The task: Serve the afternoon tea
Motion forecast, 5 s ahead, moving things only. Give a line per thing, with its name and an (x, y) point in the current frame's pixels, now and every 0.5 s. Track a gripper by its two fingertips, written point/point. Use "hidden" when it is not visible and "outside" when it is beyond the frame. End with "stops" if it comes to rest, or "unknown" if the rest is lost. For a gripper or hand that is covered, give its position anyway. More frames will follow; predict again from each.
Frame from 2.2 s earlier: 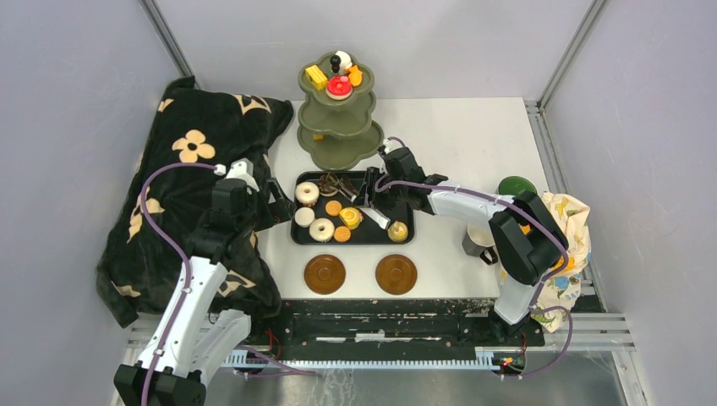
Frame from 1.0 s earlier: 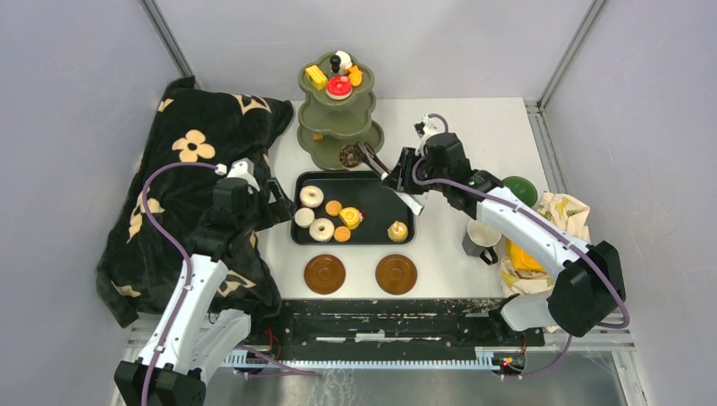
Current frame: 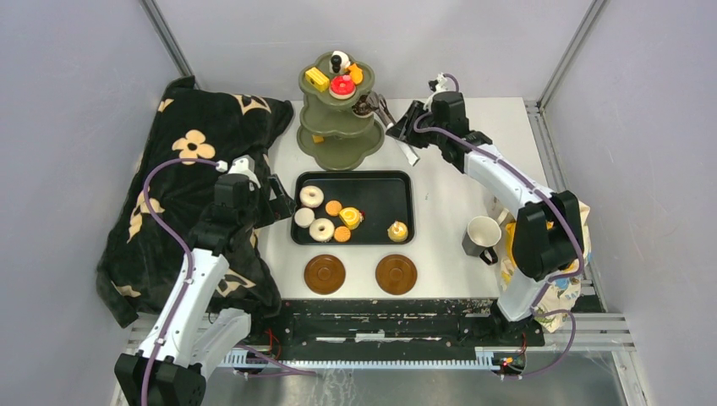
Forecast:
metal serving tongs: (390, 128) (384, 117) (381, 116) (384, 115) (396, 123) (411, 151) (417, 190) (424, 230) (422, 233) (412, 214) (392, 183)
round golden pastry: (398, 231) (398, 231) (398, 231) (398, 231) (398, 231) (398, 231) (398, 231) (398, 231) (395, 224) (385, 198) (364, 161)
robot's right gripper: (389, 132)/(396, 135) (381, 118)/(388, 121) (377, 117)/(383, 120) (376, 118)/(385, 122) (388, 118)/(399, 121) (416, 163)/(428, 163) (414, 234)/(426, 230) (421, 243)/(434, 238) (420, 246)/(432, 241) (420, 237)/(430, 233) (390, 184)/(400, 182)

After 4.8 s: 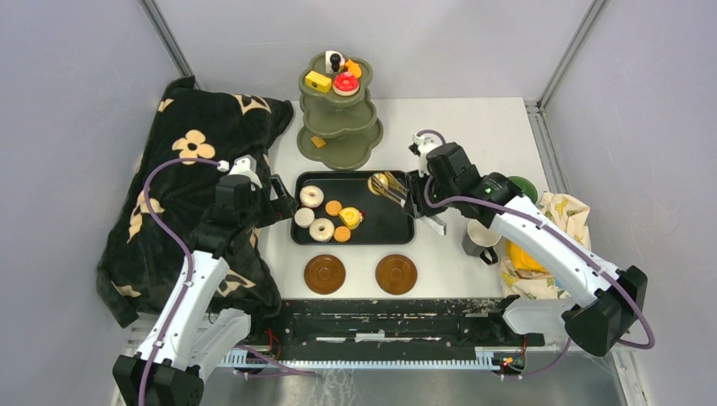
metal serving tongs: (407, 202) (369, 154) (353, 140) (344, 135) (338, 129) (334, 126) (333, 127) (333, 134) (341, 157) (362, 198) (381, 230)
round golden pastry: (379, 183) (342, 128) (329, 117) (323, 113) (318, 107) stops
robot's right gripper: (405, 209)/(415, 206) (367, 160)/(377, 158) (352, 145)/(362, 143) (346, 146)/(355, 144) (336, 133)/(346, 132) (334, 130)/(343, 129) (331, 129)/(343, 128) (330, 136)/(343, 135) (337, 154)/(351, 151) (356, 209)/(369, 202) (382, 241)/(396, 235)

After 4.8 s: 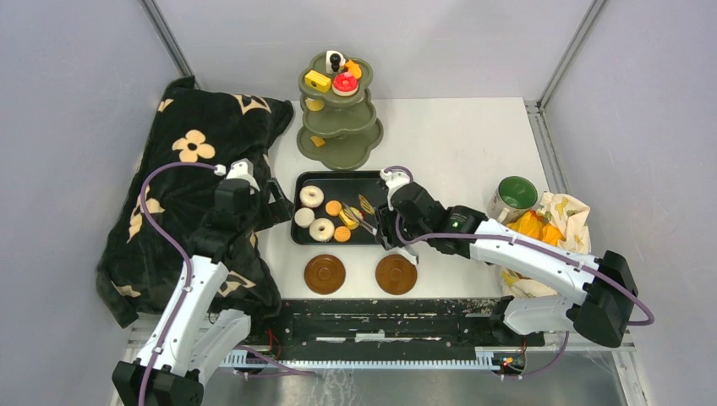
metal serving tongs: (379, 228) (383, 233) (375, 237) (376, 235) (380, 218) (372, 189) (357, 159) (347, 142) stops
yellow roll cake: (351, 218) (351, 218) (351, 218) (351, 216) (354, 197) (347, 166) (333, 133) (324, 117) stops
robot's right gripper: (377, 237)/(390, 231) (381, 243)/(395, 236) (372, 243)/(386, 236) (373, 241)/(384, 236) (381, 228)/(392, 223) (372, 179)/(384, 174) (356, 154)/(367, 150) (347, 143)/(357, 140) stops

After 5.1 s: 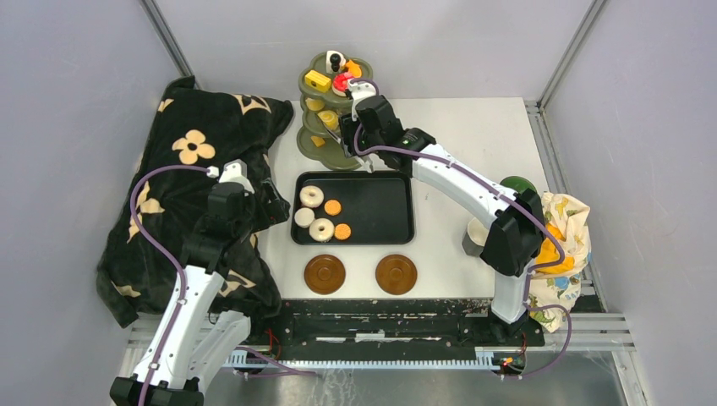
metal serving tongs: (346, 141) (358, 167) (369, 213) (363, 231) (359, 234) (364, 239) (366, 235) (361, 230) stops
robot's right gripper: (343, 143)/(358, 138) (355, 164)/(369, 157) (372, 230)/(384, 223) (361, 236)/(373, 230) (357, 243)/(368, 238) (362, 242)/(365, 241) (363, 235)/(373, 231) (361, 233)/(372, 228) stops

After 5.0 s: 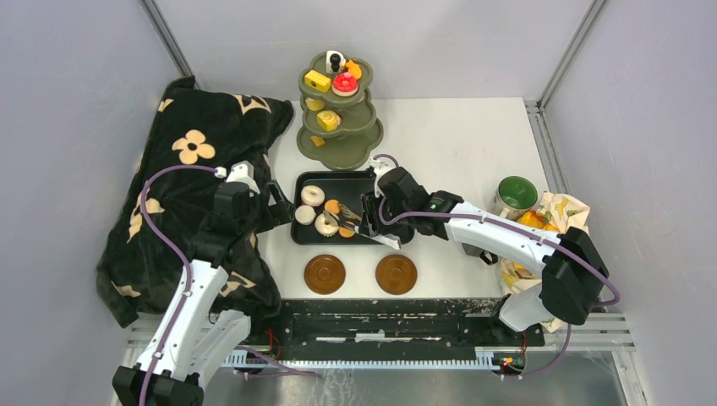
metal serving tongs: (361, 227) (361, 229) (360, 230) (360, 230) (367, 223) (395, 222) (402, 227) (391, 232) (379, 237) (393, 234) (412, 237)
white drizzled donut: (327, 224) (326, 225) (325, 225) (326, 225) (334, 209) (371, 201) (383, 202) (374, 204) (365, 206) stops
robot's right gripper: (361, 230)/(372, 226) (360, 234)/(368, 231) (360, 234)/(369, 231) (360, 234)/(369, 231) (366, 230)/(366, 230) (397, 219)/(397, 219) (406, 231)/(406, 231) (381, 246)/(385, 244) (372, 249)/(381, 243) (392, 217)/(407, 213) (392, 219)/(407, 219)

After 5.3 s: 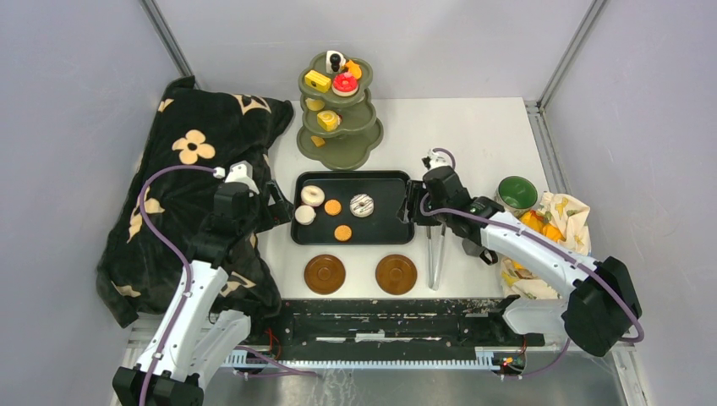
metal serving tongs: (435, 241) (451, 243) (445, 240) (440, 237) (436, 232) (437, 231) (436, 231) (433, 228) (432, 228) (432, 228) (429, 212)
robot's right gripper: (398, 214)/(414, 215) (425, 226)/(442, 227) (432, 238)/(444, 239) (431, 234)/(431, 234) (423, 219)/(443, 218) (426, 228)/(451, 230) (427, 235)/(444, 236) (420, 230)/(445, 230) (421, 232)/(445, 232) (423, 229)/(437, 230) (435, 220)/(435, 220)

